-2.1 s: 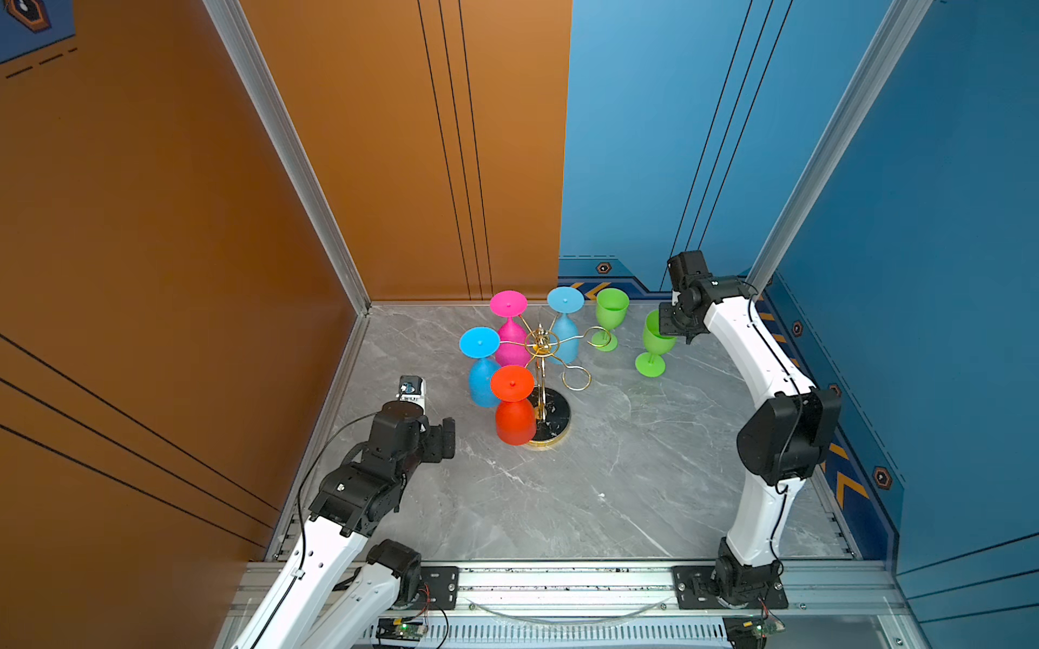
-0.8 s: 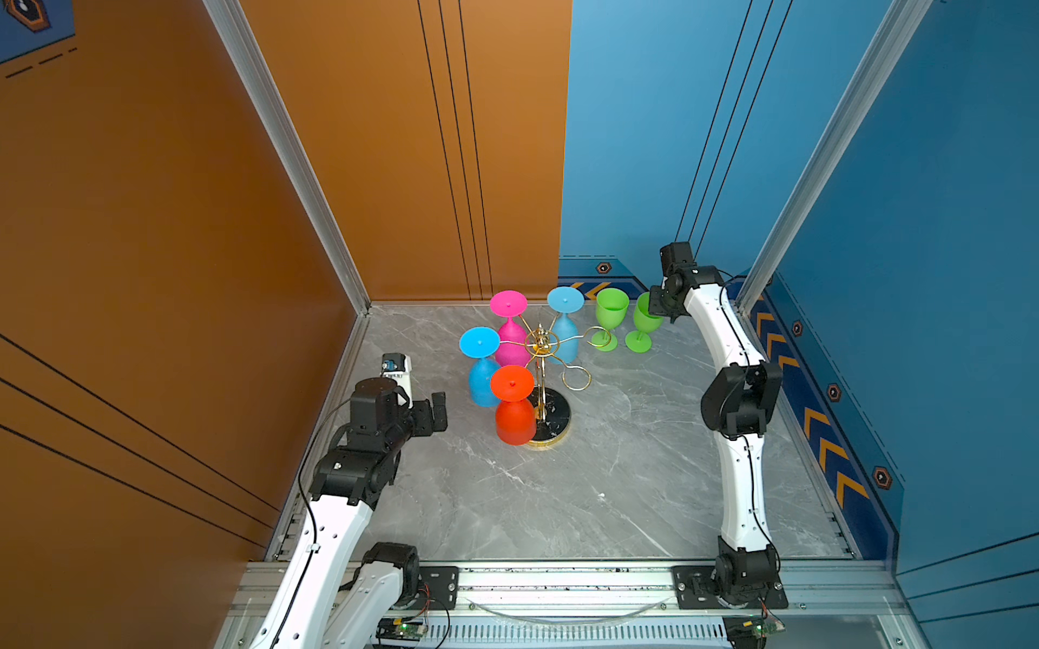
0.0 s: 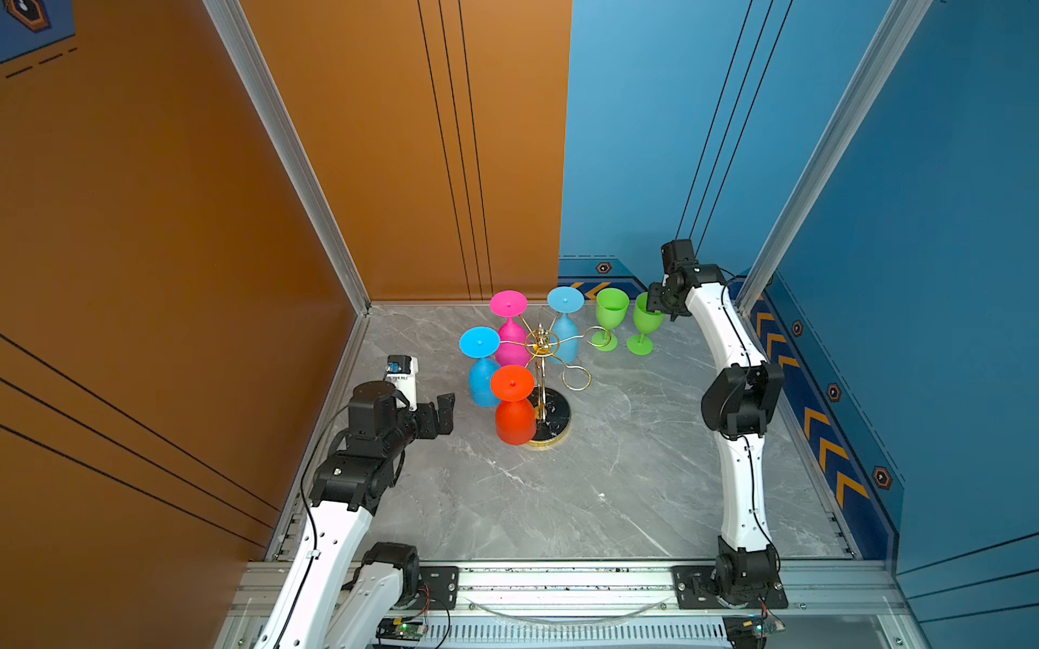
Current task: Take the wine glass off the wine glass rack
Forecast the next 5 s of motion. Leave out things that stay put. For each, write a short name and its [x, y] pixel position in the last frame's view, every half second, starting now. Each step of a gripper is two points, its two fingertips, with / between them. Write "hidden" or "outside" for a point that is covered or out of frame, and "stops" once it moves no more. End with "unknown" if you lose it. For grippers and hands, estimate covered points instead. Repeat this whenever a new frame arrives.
robot's left gripper: [408, 396]/[452, 397] [413, 397]/[456, 397] [422, 395]/[462, 394] [451, 396]/[479, 394] [478, 400]/[496, 394] [493, 399]/[506, 394] [496, 394]/[505, 389] [499, 391]/[505, 387] stops
robot's right gripper: [653, 303]/[677, 307] [659, 287]/[692, 291] [649, 337]/[680, 343] [632, 371]/[662, 372] [630, 385]/[660, 385] [630, 389]/[660, 389] stops

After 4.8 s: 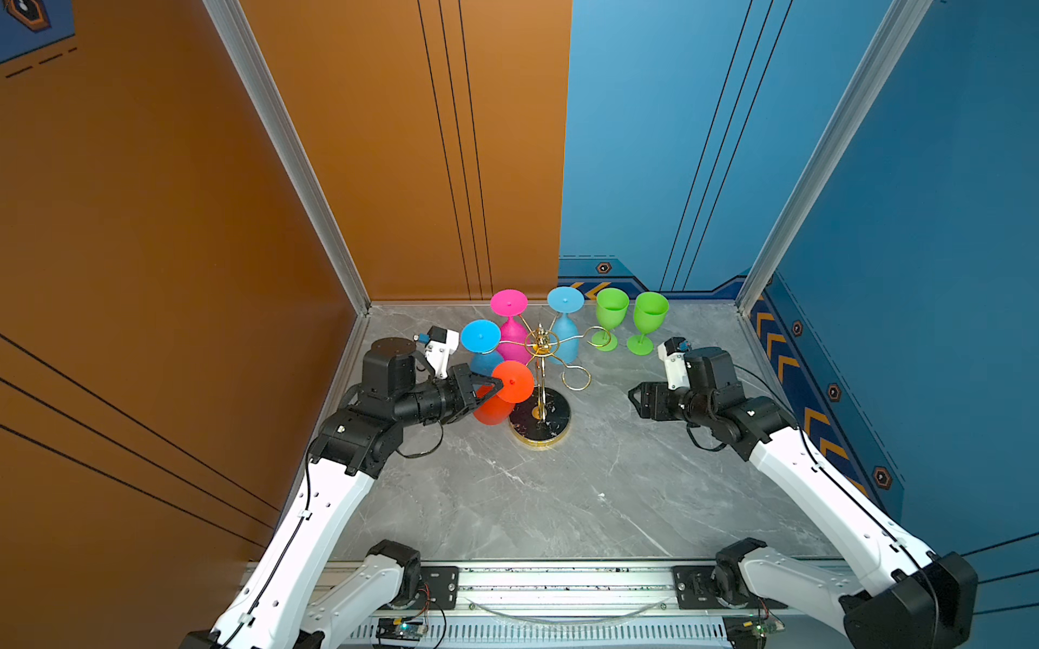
red wine glass: [502, 394] [503, 398] [511, 396] [515, 390] [511, 383] [502, 378] [497, 394] [493, 409] [510, 431] [544, 459] [554, 461]
robot's left gripper: [501, 384]/[501, 384] [502, 383]/[503, 382] [508, 378]/[509, 377] [512, 370]/[512, 369] [505, 362]/[506, 361] [493, 358]/[494, 357] [479, 368]/[479, 367] [479, 394]/[479, 393] [495, 424]/[495, 424] [536, 465]/[537, 465] [553, 492]/[554, 493]

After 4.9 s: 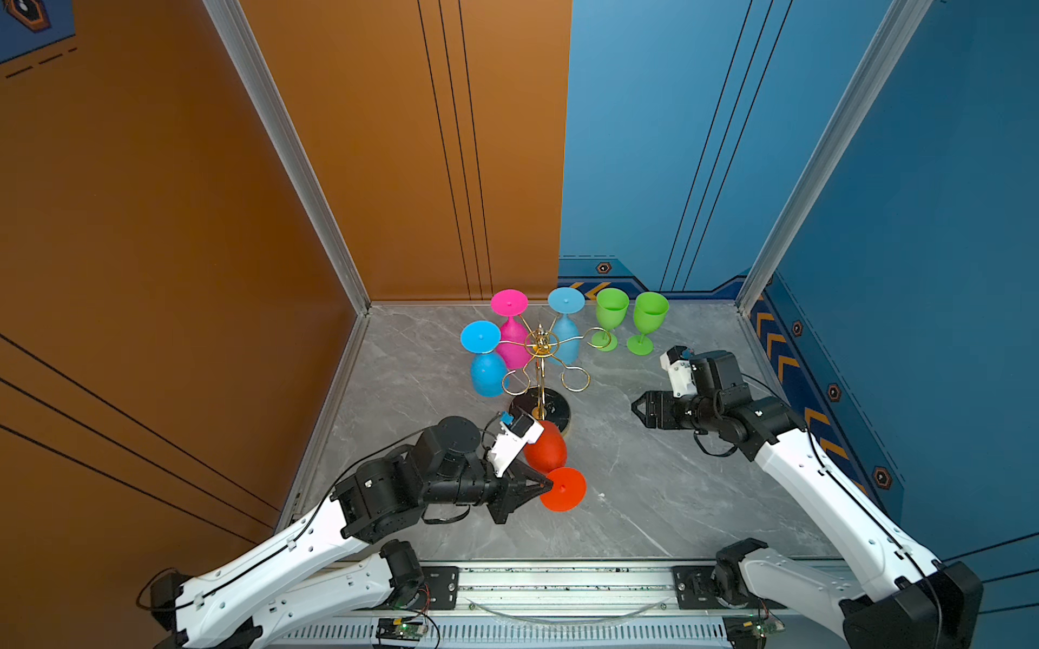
red wine glass: [552, 461] [561, 461] [570, 462] [572, 456] [570, 448] [568, 446] [568, 445] [572, 444] [588, 438] [609, 410] [622, 377]
robot's left gripper: [550, 485]/[551, 486] [555, 504]/[556, 506] [555, 518]/[555, 519] [539, 503]/[539, 505] [536, 493]/[535, 494] [534, 489]/[533, 490] [533, 487]/[532, 488] [536, 484]/[531, 491] [545, 471]/[543, 489] [528, 436]/[544, 462] [471, 418]/[504, 440]
robot's right gripper: [633, 407]/[662, 408] [630, 407]/[658, 408] [625, 402]/[651, 402] [610, 407]/[629, 407] [596, 422]/[612, 422] [591, 429]/[601, 430] [594, 429]/[596, 429] [596, 429]/[597, 429] [614, 424]/[614, 424] [642, 392]/[643, 392] [642, 361]/[643, 361]

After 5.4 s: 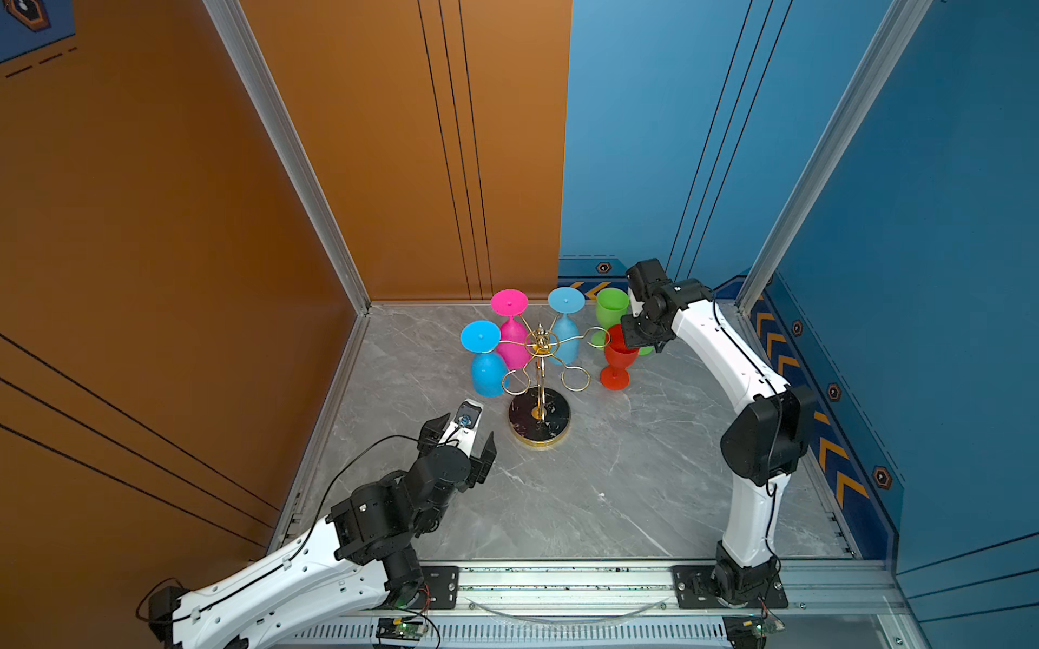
robot's left gripper: [451, 416]/[491, 434] [436, 415]/[479, 426] [431, 413]/[474, 419] [431, 412]/[474, 418] [428, 412]/[470, 416] [406, 388]/[442, 379] [432, 355]/[455, 345] [447, 341]/[461, 332] [460, 342]/[469, 333] [468, 342]/[474, 337] [470, 343]/[473, 340]
robot's right gripper: [638, 339]/[639, 339] [632, 336]/[633, 335] [632, 332]/[633, 332] [626, 329]/[632, 329] [619, 320]/[647, 319] [636, 355]/[674, 354] [642, 391]/[676, 389] [642, 395]/[676, 393] [645, 399]/[679, 397] stops

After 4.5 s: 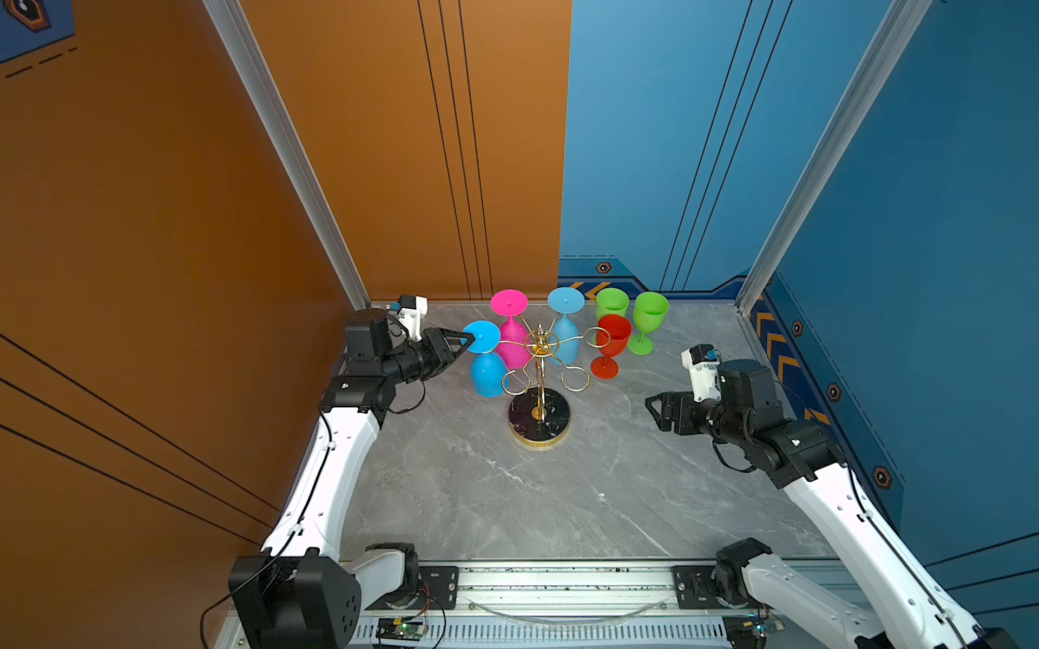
bright blue wine glass: [485, 360] [484, 359] [482, 357] [477, 352] [479, 349] [486, 346] [496, 348] [498, 346] [481, 342] [448, 338] [445, 376]
robot's left gripper: [468, 342]/[474, 337] [470, 343]/[473, 340] [471, 341]/[473, 339] [471, 339]/[472, 338] [472, 335]/[472, 334] [477, 331]/[477, 330] [488, 331]/[488, 331] [490, 327]/[490, 326] [471, 320]/[471, 319] [437, 319]/[437, 318] [435, 364]/[435, 363]

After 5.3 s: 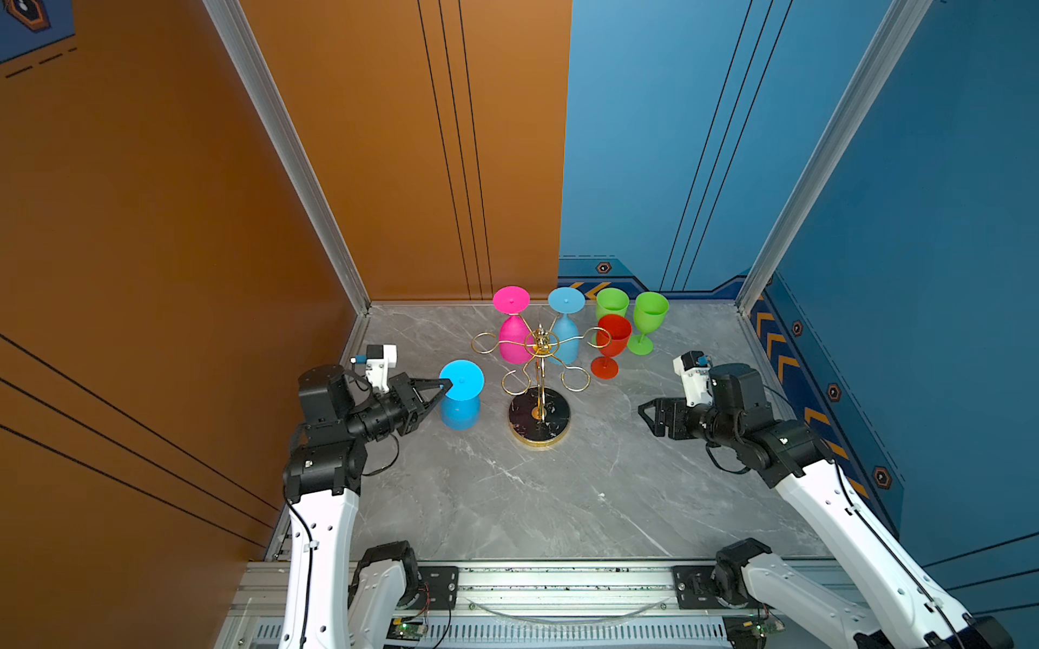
bright blue wine glass: [461, 396] [487, 430] [518, 460] [544, 478] [572, 469] [587, 465] [593, 460] [593, 453] [593, 448] [591, 445] [608, 440]
robot's left gripper: [450, 384]/[450, 383] [478, 424]/[479, 424] [510, 454]/[510, 454] [540, 480]/[541, 481] [568, 493]/[569, 494] [578, 519]/[578, 521] [574, 514]/[573, 516] [569, 503]/[568, 505] [563, 495]/[563, 497] [563, 490]/[560, 495] [562, 479]/[557, 498]
robot's right gripper: [640, 410]/[671, 409] [635, 409]/[666, 408] [623, 413]/[654, 411] [620, 414]/[651, 412] [612, 417]/[642, 417] [612, 406]/[640, 407] [608, 408]/[630, 411] [608, 418]/[622, 420] [610, 421]/[614, 422] [612, 421]/[612, 422] [629, 418]/[630, 418]

